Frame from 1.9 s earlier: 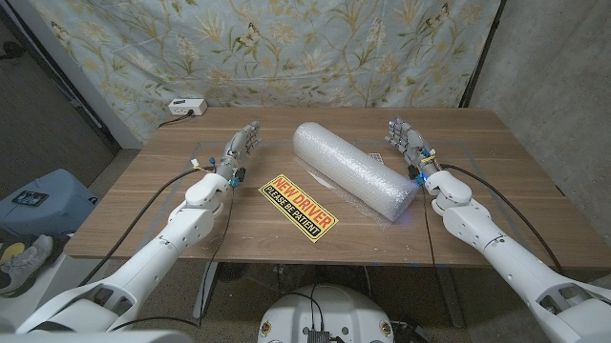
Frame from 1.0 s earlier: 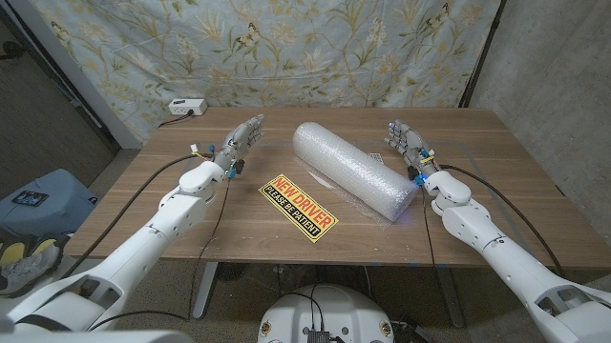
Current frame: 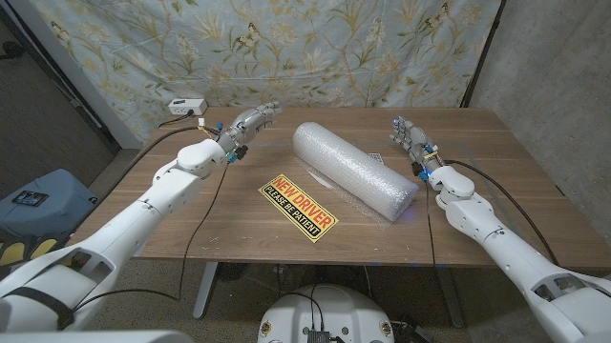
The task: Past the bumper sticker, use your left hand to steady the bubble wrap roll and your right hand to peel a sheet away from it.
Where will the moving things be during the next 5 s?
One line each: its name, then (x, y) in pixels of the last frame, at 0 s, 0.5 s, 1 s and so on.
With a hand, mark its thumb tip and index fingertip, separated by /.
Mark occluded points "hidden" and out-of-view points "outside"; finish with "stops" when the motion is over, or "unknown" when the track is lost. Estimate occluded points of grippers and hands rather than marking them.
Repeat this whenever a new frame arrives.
left robot hand: (275, 120)/(280, 104) (287, 120)/(291, 102) (300, 120)/(303, 100) (310, 121)/(313, 100) (317, 123)/(322, 101) (324, 125)/(330, 102) (329, 128)/(335, 103) (327, 132)/(336, 106) (324, 137)/(337, 109) (322, 141)/(337, 112) (323, 148)/(340, 121)
right robot hand: (386, 138)/(394, 120) (391, 137)/(398, 120) (397, 137)/(402, 119) (401, 136)/(406, 119) (403, 135)/(408, 119) (405, 134)/(411, 118) (408, 134)/(414, 117) (411, 134)/(417, 117) (414, 134)/(419, 116) stops

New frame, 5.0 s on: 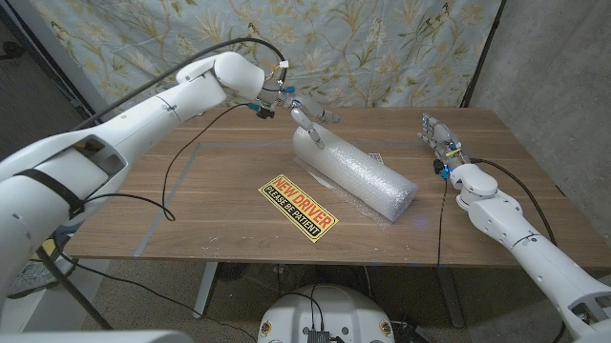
left robot hand: (323, 148)/(340, 121) (323, 152)/(341, 126) (325, 152)/(345, 127) (328, 153)/(348, 130) (329, 159)/(350, 135) (330, 162)/(353, 138) (333, 161)/(357, 139) (338, 162)/(363, 141) (338, 164)/(363, 144) (338, 167)/(363, 147) (338, 170)/(363, 150)
right robot hand: (418, 134)/(424, 115) (420, 137)/(425, 117) (423, 139)/(427, 119) (425, 141)/(430, 121) (428, 141)/(433, 121) (430, 141)/(436, 121) (432, 142)/(439, 122) (435, 142)/(442, 123) (438, 143)/(445, 124) (441, 145)/(448, 125) (444, 146)/(451, 126)

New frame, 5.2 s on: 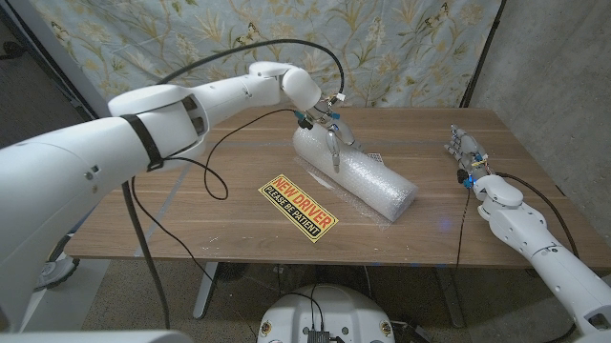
bubble wrap roll: (354, 172) (352, 175) (352, 176) (351, 177) (350, 177) (348, 176) (346, 173) (343, 169) (341, 164) (338, 157) (336, 149)
left robot hand: (337, 171)/(362, 152) (335, 175)/(360, 155) (335, 176)/(356, 157) (335, 177)/(356, 159) (336, 178)/(356, 160) (335, 178)/(354, 159) (335, 174)/(351, 154) (334, 169)/(348, 149) (334, 163)/(346, 142) (331, 156)/(343, 135) (330, 150)/(340, 128)
right robot hand: (445, 146)/(453, 126) (445, 146)/(453, 126) (444, 147)/(453, 127) (443, 149)/(453, 128) (442, 151)/(452, 131) (441, 152)/(451, 131) (440, 151)/(450, 131) (439, 151)/(449, 130) (439, 151)/(447, 130) (435, 150)/(443, 129) (432, 150)/(439, 128)

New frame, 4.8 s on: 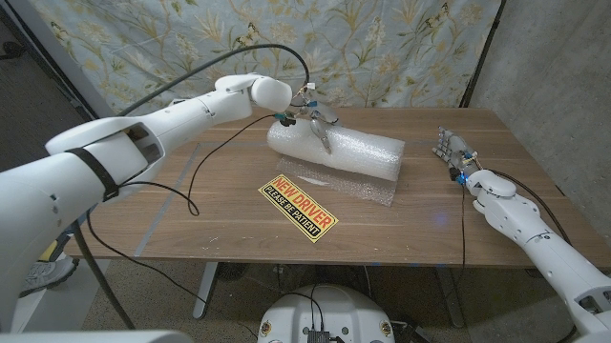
bubble wrap roll: (336, 152) (336, 145) (341, 139) (347, 133) (351, 127) (354, 122) (356, 118) (358, 116) stops
left robot hand: (329, 152)/(341, 131) (330, 146)/(340, 124) (335, 140)/(342, 118) (340, 135)/(344, 112) (343, 130)/(344, 107) (345, 124)/(344, 103) (347, 120)/(343, 101) (348, 118)/(342, 100) (351, 116)/(343, 99) (353, 113)/(344, 98) (352, 111)/(344, 97)

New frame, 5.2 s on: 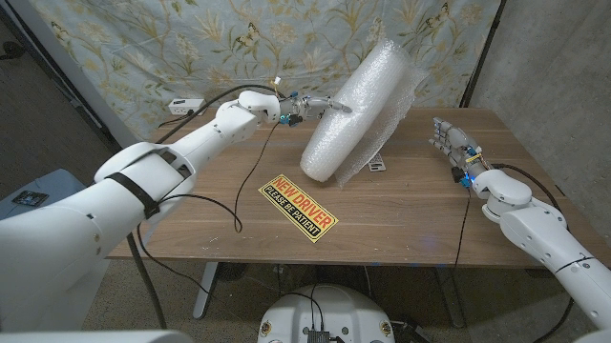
left robot hand: (351, 110)/(344, 96) (350, 106)/(344, 94) (350, 102)/(345, 92) (351, 99)/(347, 91) (353, 98)/(347, 91) (354, 100)/(348, 93) (355, 102)/(349, 96) (354, 104)/(349, 99) (350, 107)/(347, 104) (347, 110)/(347, 108) (347, 112)/(347, 111)

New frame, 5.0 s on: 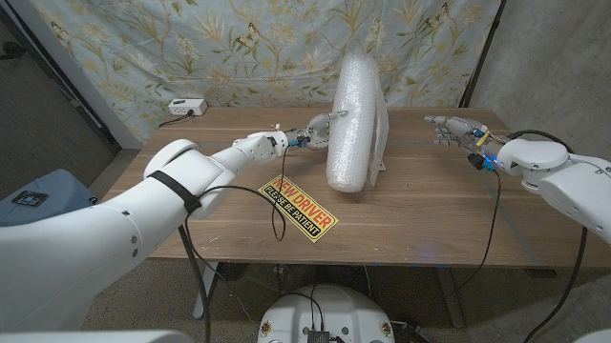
left robot hand: (347, 112)/(347, 111) (348, 114)/(347, 113) (348, 115)/(348, 114) (350, 116)/(350, 116) (352, 118)/(352, 117) stops
right robot hand: (433, 142)/(424, 118) (431, 142)/(420, 117) (424, 143)/(411, 117) (417, 143)/(401, 118) (411, 144)/(391, 120) (405, 143)/(384, 119) (401, 143)/(379, 119) (400, 144)/(376, 119) (398, 145)/(374, 119) stops

